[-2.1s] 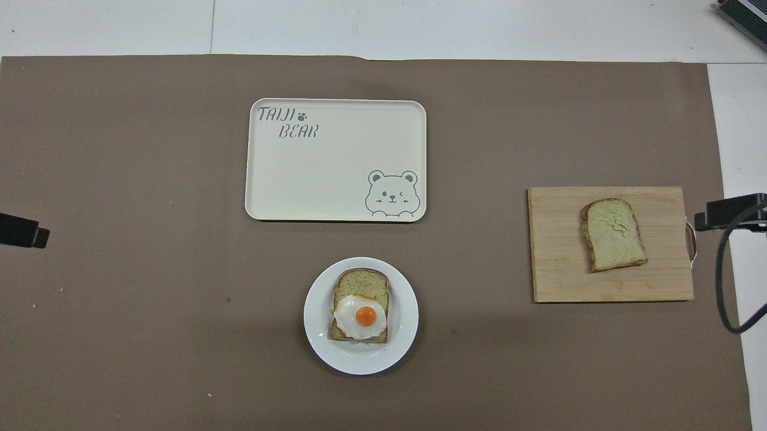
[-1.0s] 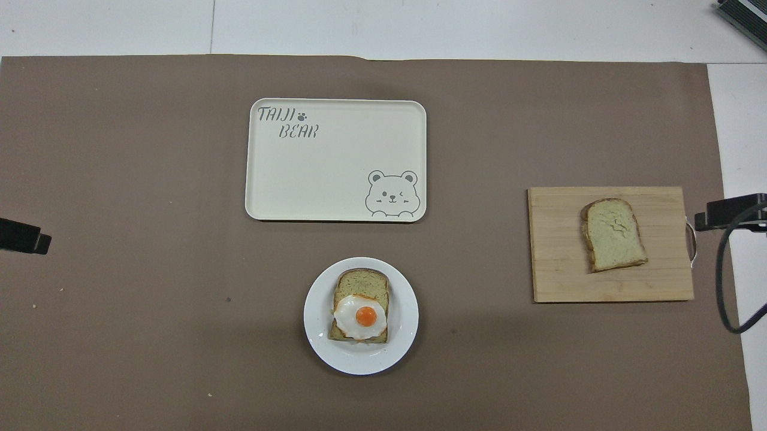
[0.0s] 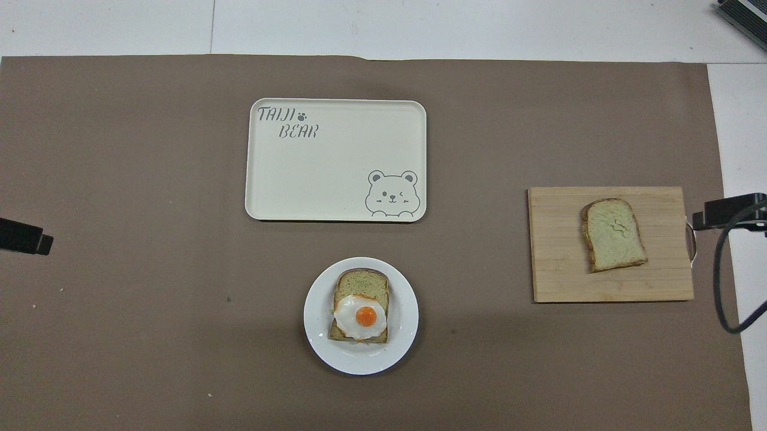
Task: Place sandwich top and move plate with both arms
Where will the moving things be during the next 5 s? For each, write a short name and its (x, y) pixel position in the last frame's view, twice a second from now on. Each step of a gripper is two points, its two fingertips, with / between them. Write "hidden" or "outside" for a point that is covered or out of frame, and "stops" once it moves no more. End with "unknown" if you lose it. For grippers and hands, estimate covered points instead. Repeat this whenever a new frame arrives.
robot's right gripper: (766, 228)/(699, 221) outside/(701, 222) outside/(701, 222) outside/(701, 222) (749, 228)/(683, 229) (753, 231)/(688, 232) (753, 232)/(688, 233) (738, 212)/(674, 213) (714, 194)/(654, 195) (695, 179)/(638, 179) (686, 177)/(632, 177)

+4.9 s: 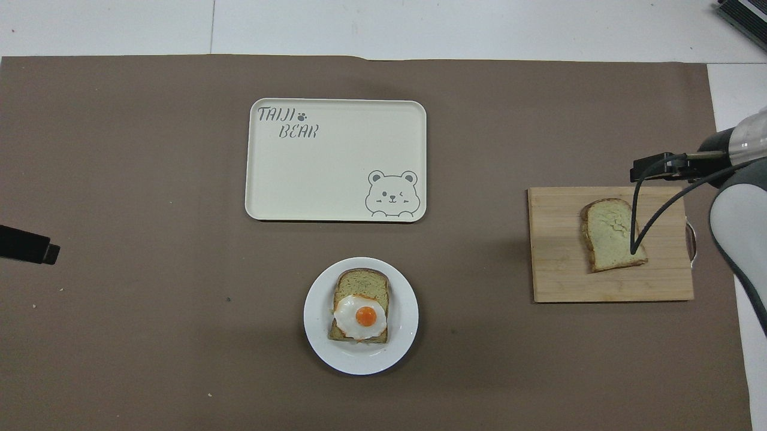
plain bread slice: (614, 235) (614, 235) (614, 235) (614, 235) (611, 235) (610, 234) (619, 221) (631, 228) (610, 245) (563, 258) (498, 263)
robot's right gripper: (689, 175)/(635, 175) (664, 173)/(615, 172) (668, 194)/(625, 191) (657, 219)/(620, 218) (640, 228)/(616, 228) (631, 228)/(627, 228) (642, 216)/(640, 216) (658, 218)/(656, 218) (635, 236)/(633, 236) (587, 244)/(586, 245) (520, 249)/(518, 249)

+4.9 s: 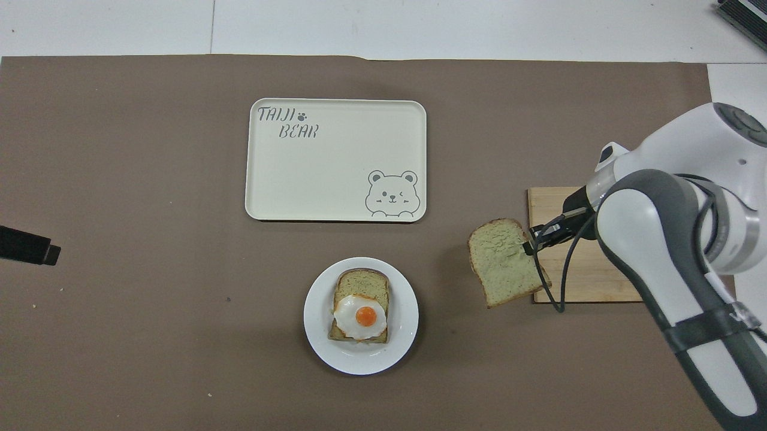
plain bread slice: (507, 262) (415, 268) (373, 295) (364, 303) stops
robot's left gripper: (54, 257)/outside (54, 257)/outside (54, 257)/outside (54, 257)/outside (54, 257)/outside (54, 257)/outside (72, 260)/(0, 246) (109, 268)/(47, 252) (183, 272)/(137, 264) (239, 275)/(206, 276) (273, 297)/(250, 297)
robot's right gripper: (527, 248)/(525, 249) (442, 258)/(440, 258) (394, 287)/(392, 287) (386, 296)/(384, 297) (387, 289)/(378, 289) (432, 241)/(391, 242) (515, 219)/(468, 218) (617, 209)/(563, 207) (702, 197)/(641, 195) (742, 212)/(674, 211) (745, 222)/(677, 224)

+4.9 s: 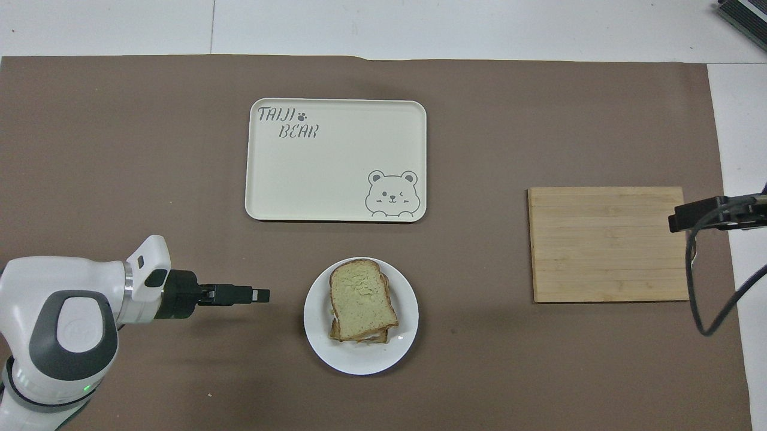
plain bread slice: (362, 300) (362, 300) (362, 300) (366, 300) (367, 296) (360, 273) (341, 213) (327, 156) (337, 141) (345, 144) (343, 145)
round white plate: (361, 316) (361, 316) (361, 316) (364, 316) (365, 312) (358, 289) (340, 230) (322, 173) (332, 159) (340, 163) (340, 165)
bread slice with fried egg: (360, 308) (360, 308) (360, 308) (364, 306) (364, 303) (357, 279) (340, 220) (321, 165) (330, 153) (339, 156) (340, 158)
robot's left gripper: (269, 295)/(245, 295) (312, 315)/(292, 313) (322, 317)/(307, 316) (328, 319)/(322, 319) (325, 318)/(324, 318) (317, 299)/(316, 299) (296, 233)/(295, 233) (279, 170)/(278, 170) (292, 157)/(291, 157) (303, 163)/(300, 164) (291, 157)/(268, 160)
robot's right gripper: (742, 221)/(675, 223) (756, 220)/(688, 222) outside/(722, 223) outside/(708, 219) stops

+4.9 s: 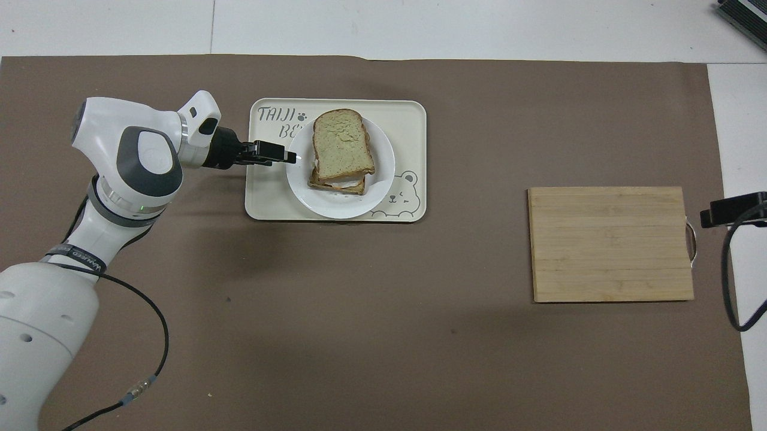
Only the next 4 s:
robot's left gripper: (296, 159)/(276, 161) (252, 154)/(216, 148) (175, 176)/(125, 157) (72, 200)/(4, 179) (18, 204)/outside (4, 218)/outside (5, 219)/outside (9, 223)/outside (9, 224)/outside

